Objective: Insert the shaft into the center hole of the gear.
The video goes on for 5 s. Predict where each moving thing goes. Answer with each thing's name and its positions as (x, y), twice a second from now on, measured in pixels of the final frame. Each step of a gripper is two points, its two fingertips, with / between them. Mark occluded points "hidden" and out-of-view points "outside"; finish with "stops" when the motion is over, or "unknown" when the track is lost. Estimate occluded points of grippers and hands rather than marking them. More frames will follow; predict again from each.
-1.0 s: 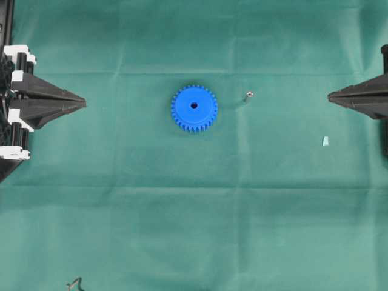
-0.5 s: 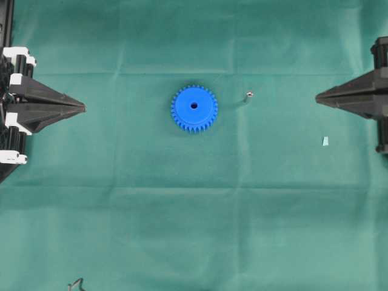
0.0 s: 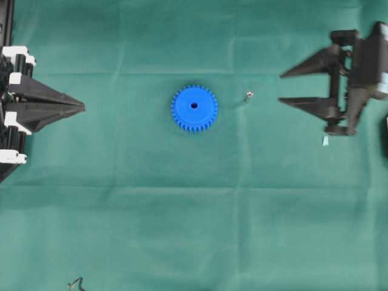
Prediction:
small metal shaft: (249, 97) (249, 97) (249, 97) (248, 97) (248, 95) (250, 88) (245, 86) (214, 90) (196, 96) (195, 100) (194, 104)
right gripper: (280, 76)/(278, 99) (251, 76)/(248, 110) (249, 79)/(245, 109) (247, 88)/(247, 99) (247, 90)/(248, 96) (249, 83)/(249, 90) (245, 80)/(245, 88) (213, 85)/(213, 93) (195, 91)/(195, 99) (193, 96)/(193, 104) (192, 99)/(192, 107)

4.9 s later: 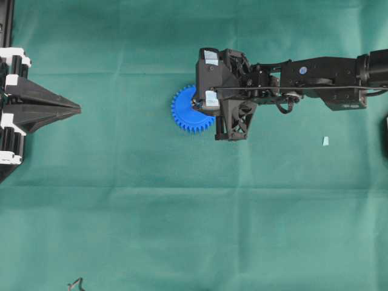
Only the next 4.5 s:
right gripper: (192, 99)/(192, 107) (193, 99)/(193, 106) (192, 98)/(192, 105) (192, 97)/(192, 104) (191, 98)/(191, 106) (191, 100)/(191, 107) (191, 99)/(191, 109) (193, 88)/(192, 115) (195, 83)/(194, 118) (194, 74)/(194, 108)

